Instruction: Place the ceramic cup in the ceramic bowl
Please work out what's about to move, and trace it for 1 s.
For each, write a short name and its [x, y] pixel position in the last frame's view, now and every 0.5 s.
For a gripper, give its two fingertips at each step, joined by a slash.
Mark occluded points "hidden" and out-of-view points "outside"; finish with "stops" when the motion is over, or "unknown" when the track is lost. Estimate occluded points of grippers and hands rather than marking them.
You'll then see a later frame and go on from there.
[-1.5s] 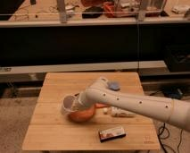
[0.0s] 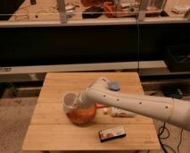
white ceramic cup: [71, 103] [79, 98] [80, 100]
robot's right gripper: [76, 109]/[75, 108] [87, 105]/[81, 102] [95, 109]/[77, 102]

